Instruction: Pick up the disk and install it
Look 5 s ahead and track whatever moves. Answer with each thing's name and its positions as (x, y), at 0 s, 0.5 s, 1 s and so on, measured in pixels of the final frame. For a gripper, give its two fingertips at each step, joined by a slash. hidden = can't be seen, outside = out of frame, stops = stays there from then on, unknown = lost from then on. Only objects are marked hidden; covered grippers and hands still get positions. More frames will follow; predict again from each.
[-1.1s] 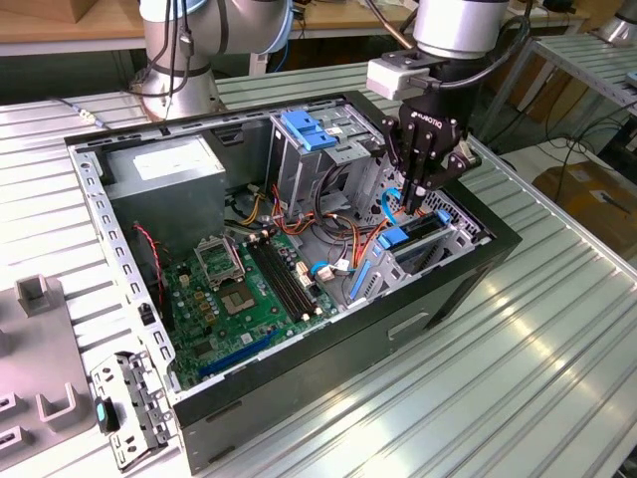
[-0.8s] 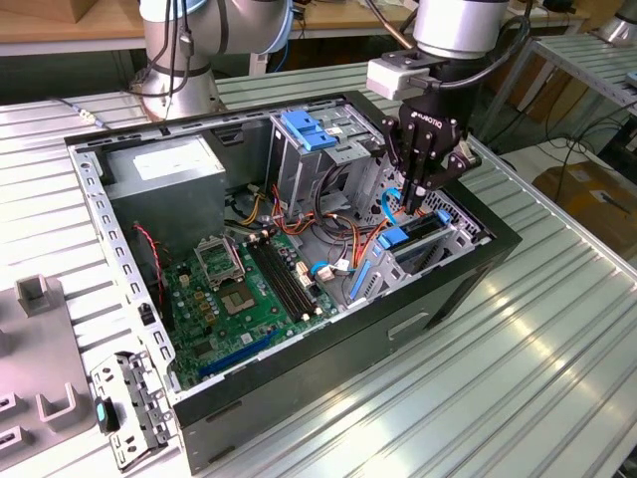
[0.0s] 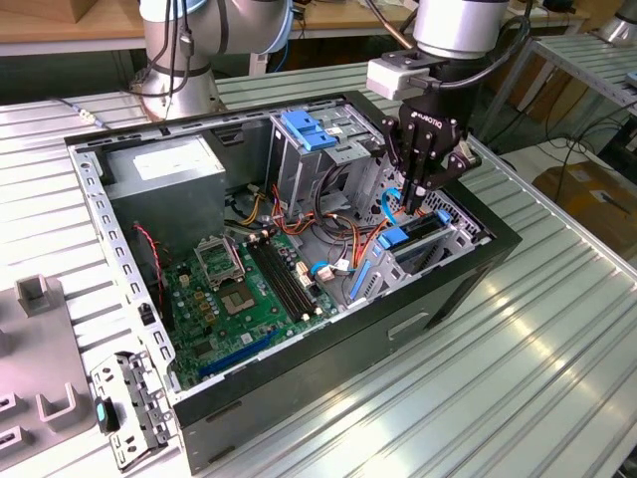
gripper: (411, 203)/(415, 205) (401, 195)/(404, 198) (412, 205)/(415, 209) (415, 209)/(418, 213) stops

